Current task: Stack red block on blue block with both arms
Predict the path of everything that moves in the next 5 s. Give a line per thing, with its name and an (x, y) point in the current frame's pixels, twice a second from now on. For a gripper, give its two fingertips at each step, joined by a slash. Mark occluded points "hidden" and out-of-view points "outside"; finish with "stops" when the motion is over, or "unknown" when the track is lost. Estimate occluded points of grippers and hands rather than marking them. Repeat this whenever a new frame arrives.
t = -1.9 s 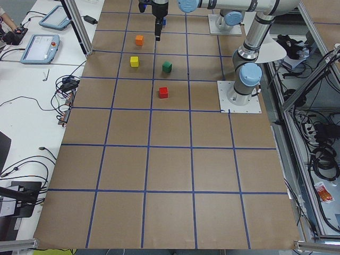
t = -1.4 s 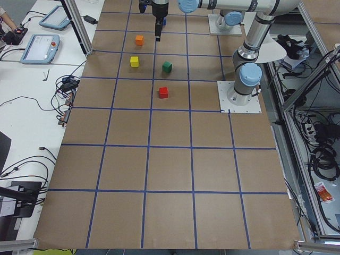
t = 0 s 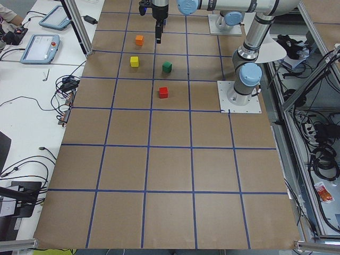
red block: (163, 92) (163, 92) (163, 92) (163, 92) (163, 92) (161, 88) (156, 73) (153, 62) (155, 56) (155, 53) (155, 53)
right gripper: (158, 44)/(158, 38) (159, 58)/(158, 52) (159, 72)/(158, 66) (159, 85)/(159, 79) (160, 94)/(160, 87) (159, 94)/(159, 87) (154, 78)/(153, 72) (151, 66)/(151, 61) (153, 60)/(153, 55) (152, 55)/(152, 50) (147, 52)/(147, 47)

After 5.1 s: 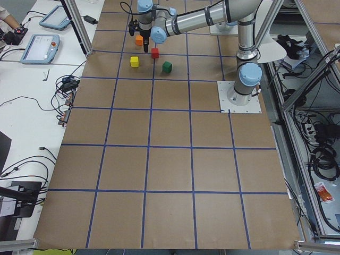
red block: (155, 53) (155, 53) (155, 53) (155, 53) (155, 53) (155, 53) (155, 53) (155, 41) (156, 29) (156, 20) hidden
right gripper: (146, 52)/(146, 47) (151, 49)/(152, 43) (155, 44)/(156, 39) (159, 40)/(159, 35) stops
left gripper: outside (155, 33)/(155, 28) (156, 38)/(156, 33) (158, 47)/(158, 42) (158, 51)/(158, 46) (157, 54)/(157, 49) (157, 57)/(157, 51) (157, 45)/(157, 40) (158, 32)/(158, 28) (159, 22)/(159, 17) (160, 18)/(160, 14)

